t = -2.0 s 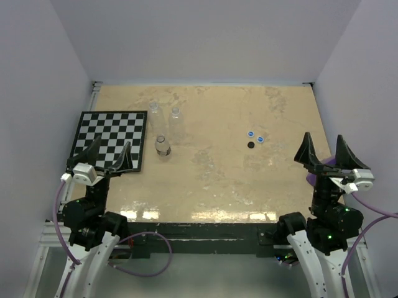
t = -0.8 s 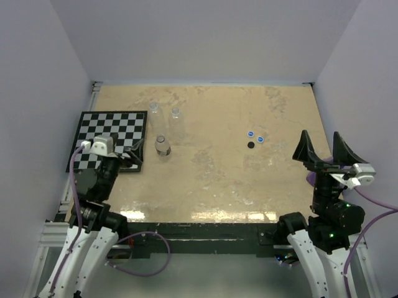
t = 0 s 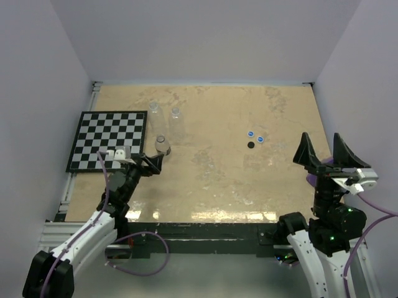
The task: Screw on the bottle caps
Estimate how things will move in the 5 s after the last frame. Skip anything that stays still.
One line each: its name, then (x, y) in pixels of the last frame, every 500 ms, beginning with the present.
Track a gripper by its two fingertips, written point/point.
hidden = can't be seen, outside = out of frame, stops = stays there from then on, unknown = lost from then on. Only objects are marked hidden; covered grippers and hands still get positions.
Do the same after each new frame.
small clear bottle with dark label: (163, 147) (163, 147) (163, 147) (163, 147) (163, 147) (163, 147) (163, 147) (163, 147) (163, 147) (162, 143) (183, 137)
robot's left gripper: (144, 153)/(161, 153) (146, 142)/(165, 145) (143, 149)/(163, 150) (148, 153)/(168, 156) (150, 153)/(170, 157) (153, 158)/(172, 162) (152, 154)/(171, 158) (154, 150)/(173, 154) (157, 150)/(169, 152) (160, 145)/(172, 150) (183, 139)/(192, 148)
robot's right gripper: (305, 131)/(335, 131) (303, 131)/(334, 131) (303, 131)/(333, 131) (303, 132)/(333, 131) (303, 132)/(333, 131) (303, 132)/(333, 131) (302, 132)/(333, 131) (301, 131)/(331, 130) (301, 130)/(331, 130) (289, 124)/(318, 121) (254, 117)/(276, 110)

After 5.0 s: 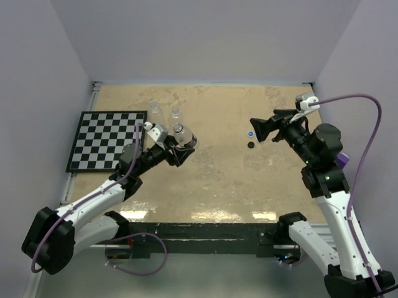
small clear bottle with dark label: (185, 137) (197, 152) (201, 158) (201, 157) (201, 157) (199, 156) (197, 156) (193, 157) (185, 159) (178, 161) (176, 162)
robot's left gripper: (184, 139)/(193, 148) (194, 157)/(202, 167) (195, 161)/(203, 172) (196, 160)/(203, 171) (195, 157)/(203, 170) (195, 150)/(206, 170) (199, 152)/(206, 165) (194, 158)/(201, 170) (184, 163)/(193, 173) (176, 157)/(185, 171) (174, 160)/(183, 173)
robot's right gripper: (252, 118)/(274, 110) (219, 136)/(235, 124) (199, 146)/(211, 136) (198, 145)/(205, 139) (198, 142)/(203, 138) (200, 140)/(204, 137) (199, 140)/(202, 137) (205, 138)/(222, 129) (228, 140)/(250, 141) (243, 148)/(262, 151) (242, 145)/(257, 147)

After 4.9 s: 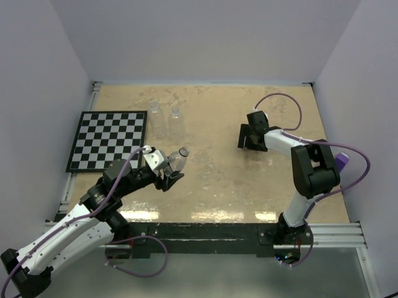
small clear bottle with dark label: (176, 161) (176, 163) (177, 164) (180, 165) (182, 166) (184, 166) stops
black bottle cap: hidden (251, 145) (244, 146) (234, 149) (223, 151) (213, 153) (201, 158) (198, 160) stops
robot's left gripper: (175, 160)/(183, 173) (174, 161)/(182, 175) (174, 162)/(182, 175) (175, 163)/(183, 178) (180, 162)/(186, 178) (187, 161)/(191, 178) (185, 161)/(190, 178) (185, 160)/(190, 176) (184, 160)/(189, 176) (183, 161)/(189, 177) (189, 167)/(193, 183)
robot's right gripper: (242, 146)/(258, 148) (245, 144)/(256, 145) (249, 144)/(255, 145) (249, 139)/(255, 139) (227, 130)/(232, 127) (218, 146)/(220, 139) (201, 162)/(201, 154) (200, 161)/(200, 153) (199, 163)/(199, 156) (198, 164)/(198, 157) (199, 168)/(198, 161)

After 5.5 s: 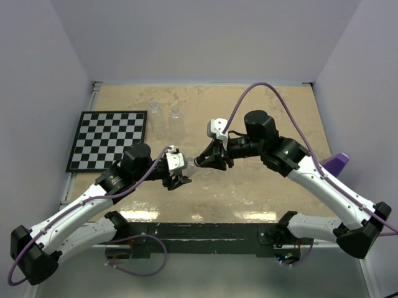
small clear bottle with dark label: (188, 166) (187, 163) (187, 157) (190, 161) (190, 165) (190, 165) (190, 164) (191, 162) (193, 161) (193, 162) (191, 164)
black bottle cap: (197, 162) (195, 157) (195, 149) (197, 152) (197, 158) (197, 158) (197, 156) (198, 154) (199, 152) (199, 154) (198, 156)
robot's left gripper: (188, 164)/(192, 180) (185, 158)/(190, 174) (184, 152)/(191, 167) (196, 163)/(201, 177) (197, 166)/(201, 181) (194, 163)/(198, 178) (195, 160)/(200, 175) (193, 156)/(200, 170) (194, 154)/(202, 168) (196, 160)/(202, 174) (199, 163)/(203, 177)
robot's right gripper: (200, 164)/(200, 157) (198, 159)/(199, 152) (196, 151)/(199, 146) (200, 154)/(203, 148) (199, 159)/(201, 153) (198, 161)/(200, 155) (199, 158)/(200, 151) (199, 154)/(201, 149) (199, 151)/(202, 145) (200, 154)/(202, 147) (200, 156)/(202, 149)

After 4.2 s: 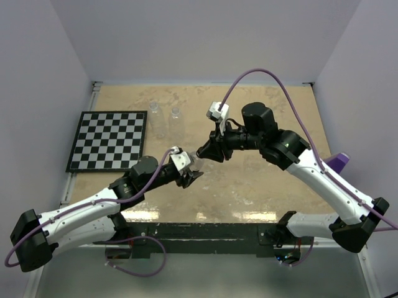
small clear bottle with dark label: (194, 161) (192, 163) (190, 164) (191, 165) (193, 165) (193, 164) (190, 163) (187, 164) (186, 165) (183, 158) (174, 151)
robot's left gripper: (196, 158)/(203, 172) (198, 162)/(203, 176) (197, 161)/(200, 176) (197, 161)/(200, 176) (200, 165)/(202, 180) (201, 166)/(202, 180) (191, 162)/(194, 176) (186, 160)/(191, 175) (187, 160)/(193, 174) (188, 152)/(196, 165) (172, 152)/(182, 162)
robot's right gripper: (200, 154)/(203, 148) (200, 154)/(202, 147) (200, 158)/(201, 151) (200, 159)/(201, 152) (202, 159)/(202, 152) (200, 158)/(201, 151) (198, 156)/(199, 149) (195, 157)/(196, 150) (196, 161)/(198, 155) (195, 147)/(198, 142) (219, 137)/(225, 135)

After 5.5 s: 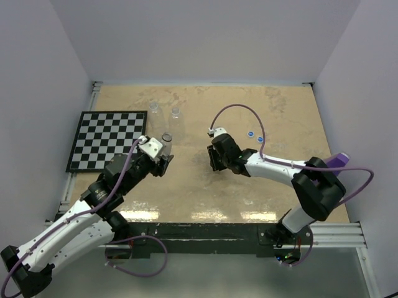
small clear bottle with dark label: (165, 147) (162, 145) (162, 145) (162, 146) (162, 146) (163, 146) (173, 155) (186, 165) (190, 164) stops
black bottle cap: hidden hidden (212, 170) (212, 170) (212, 170) (212, 170) (211, 168) hidden (204, 149) (202, 153) (201, 155)
robot's left gripper: (160, 145)/(172, 155) (158, 145)/(170, 154) (158, 145)/(170, 154) (158, 145)/(170, 154) (158, 145)/(170, 155) (158, 145)/(171, 155) (169, 151)/(179, 163) (184, 163)/(189, 177) (188, 160)/(192, 174) stops
robot's right gripper: (213, 164)/(218, 162) (209, 170)/(216, 167) (207, 167)/(216, 164) (209, 170)/(217, 167) (209, 169)/(216, 166) (210, 169)/(215, 166) (208, 159)/(212, 156) (206, 143)/(210, 138) (205, 151)/(207, 145) (203, 155)/(205, 148) (202, 156)/(203, 149)

